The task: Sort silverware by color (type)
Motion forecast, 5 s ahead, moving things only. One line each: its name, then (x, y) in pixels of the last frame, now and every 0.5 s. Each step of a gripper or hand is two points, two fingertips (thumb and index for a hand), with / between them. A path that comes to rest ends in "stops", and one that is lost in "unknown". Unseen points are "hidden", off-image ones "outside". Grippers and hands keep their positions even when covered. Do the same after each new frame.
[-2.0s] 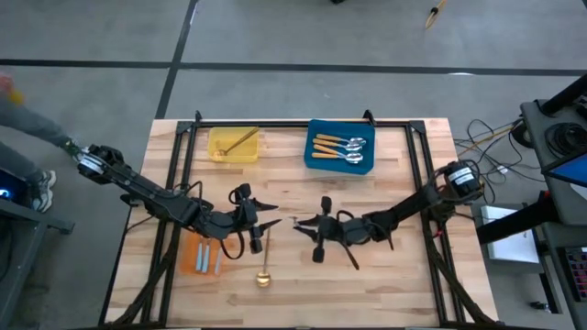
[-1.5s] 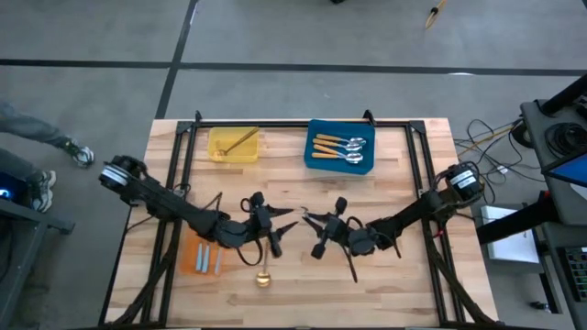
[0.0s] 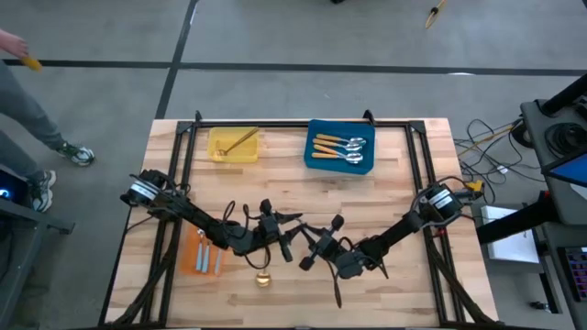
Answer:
blue-handled utensil: (303, 224) (302, 224) (300, 219) (257, 215) (234, 221) (224, 233) (214, 245) (210, 251) stops
yellow handheld item: (30, 62) (22, 72) (22, 67) (21, 64) (17, 75) (11, 96) (5, 116) (4, 123) (6, 122) (6, 120) (6, 117)
robot's left gripper: (303, 214)/(306, 222) (304, 217)/(304, 217) (302, 217)/(302, 217) (264, 216)/(264, 216) (223, 231)/(223, 231) (218, 237)/(218, 237) (212, 239)/(212, 239) (210, 239)/(210, 239) (209, 240)/(209, 240) stops

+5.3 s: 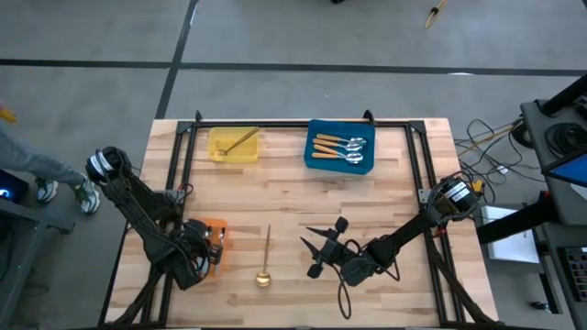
yellow handheld item: (6, 115) (4, 120) (2, 124) (8, 111) (28, 70) (40, 46) (39, 56) (28, 65) (20, 58) (3, 60) hidden
human hand: (3, 107)/(0, 112) outside outside outside (28, 61)/(23, 67) (40, 39)/(35, 44) (38, 47)/(33, 53) (28, 56)/(23, 61) (16, 49)/(11, 54) outside outside
robot's left gripper: (210, 243)/(210, 243) (210, 243)/(210, 243) (210, 243)/(210, 243) (209, 243)/(211, 244) (210, 247)/(213, 249) (224, 252)/(226, 254) (241, 249)/(243, 252) (240, 233)/(241, 236) (254, 252)/(254, 256) (254, 234)/(254, 238) (257, 207)/(257, 210)
robot's right gripper: (301, 237)/(306, 228) (301, 237)/(306, 228) (301, 237)/(306, 228) (301, 237)/(306, 228) (301, 237)/(306, 228) (300, 239)/(304, 231) (294, 270)/(294, 260) (281, 255)/(280, 246) (281, 268)/(276, 260) (274, 258)/(270, 250) (267, 249)/(263, 241)

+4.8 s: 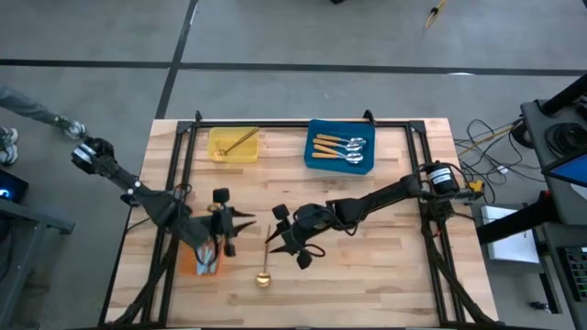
robot's left gripper: (255, 217)/(256, 221) (256, 191)/(257, 194) (254, 183)/(254, 187) (249, 174)/(251, 178) stops
robot's right gripper: (269, 251)/(265, 243) (263, 244)/(260, 236) (261, 246)/(257, 239) (266, 258)/(261, 252) (267, 266)/(262, 259) (268, 266)/(260, 259) (267, 262)/(263, 258) (265, 259)/(265, 259) (269, 252)/(269, 252) (284, 240)/(284, 240) (295, 232)/(294, 232)

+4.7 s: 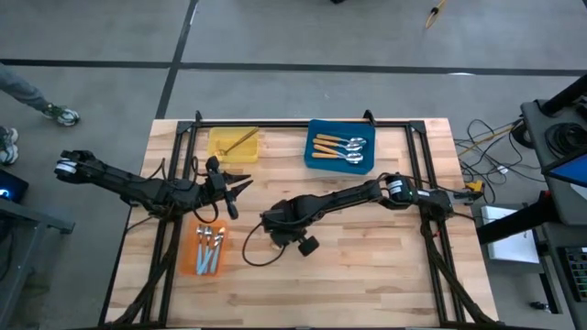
gold spoon: hidden hidden hidden hidden hidden (289, 216) (287, 214) (290, 208) (295, 199) (296, 196) (297, 194)
robot's left gripper: (251, 176)/(252, 179) (251, 176)/(252, 179) (251, 176)/(252, 179) (250, 174)/(252, 177) (251, 175)/(253, 178) (251, 175)/(253, 178) (251, 175)/(253, 178) (252, 176)/(253, 179) (256, 180)/(257, 183) (268, 183)/(270, 188) (276, 184)/(281, 195)
robot's right gripper: (291, 234)/(291, 234) (294, 228)/(294, 228) (297, 224)/(297, 223) (302, 223)/(302, 223) (292, 219)/(292, 218) (287, 217)/(287, 216) (283, 214)/(282, 213) (283, 214)/(283, 214) (292, 198)/(292, 198) (295, 194)/(295, 194) (297, 191)/(297, 191)

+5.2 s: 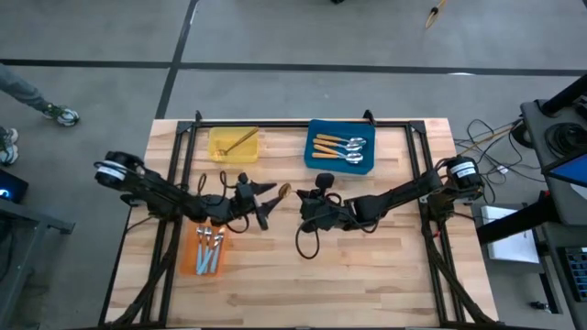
gold spoon: (298, 193) (299, 193) (300, 193) (297, 190) (282, 171) (263, 149) (256, 140) stops
robot's left gripper: (277, 185)/(283, 196) (288, 184)/(294, 193) (289, 187)/(289, 187) (287, 184)/(287, 184) (262, 170)/(262, 170) (239, 144)/(239, 144) (240, 140)/(240, 140) (232, 136)/(232, 136) stops
robot's right gripper: (297, 191)/(297, 191) (298, 191)/(298, 191) (299, 192)/(299, 192) (298, 195)/(301, 187) (300, 189)/(305, 179) (305, 189)/(309, 180) (304, 192)/(308, 182) (295, 175)/(297, 164) (296, 140)/(297, 132) (280, 140)/(281, 131) (267, 142)/(267, 133)

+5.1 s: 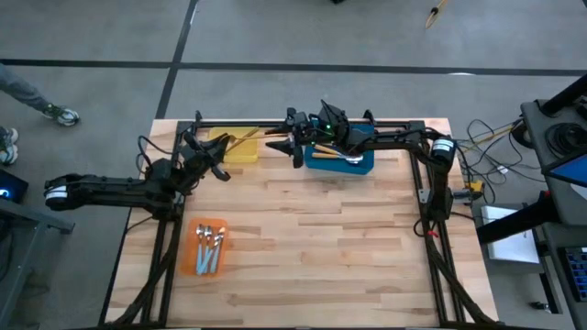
gold spoon: (253, 138) (253, 138) (253, 139) (253, 139) (254, 131) (252, 127) (250, 129) (246, 131) (241, 133) stops
robot's left gripper: (228, 135)/(229, 135) (229, 135)/(229, 135) (229, 135)/(229, 135) (227, 133)/(231, 137) (224, 130)/(232, 138) (213, 125)/(224, 132) (201, 119)/(213, 127) stops
robot's right gripper: (266, 143)/(266, 134) (266, 141)/(265, 136) (266, 139)/(266, 138) (266, 139)/(266, 139) (269, 132)/(269, 132) (268, 118)/(268, 117) (259, 122)/(259, 122) (252, 129)/(252, 129) (247, 131)/(247, 130) stops

